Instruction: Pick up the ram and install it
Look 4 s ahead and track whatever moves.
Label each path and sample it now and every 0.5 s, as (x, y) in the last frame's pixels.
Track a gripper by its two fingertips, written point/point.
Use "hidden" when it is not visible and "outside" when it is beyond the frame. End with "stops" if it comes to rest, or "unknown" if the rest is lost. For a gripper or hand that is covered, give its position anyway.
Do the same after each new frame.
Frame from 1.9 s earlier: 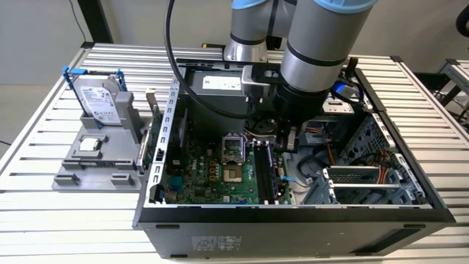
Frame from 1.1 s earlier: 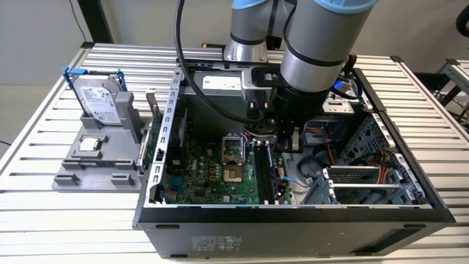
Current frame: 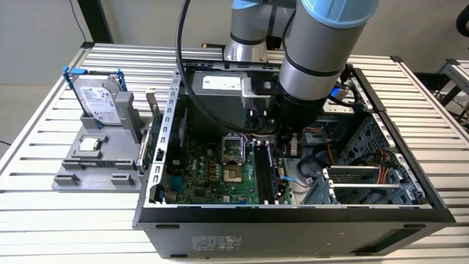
gripper: (277, 154)/(277, 154) (276, 159)/(276, 159) (276, 162)/(276, 162) (276, 163)/(276, 163) (275, 166)/(275, 166) (274, 168)/(274, 168) (274, 169)/(274, 169) (276, 163)/(276, 163) (279, 157)/(279, 157)

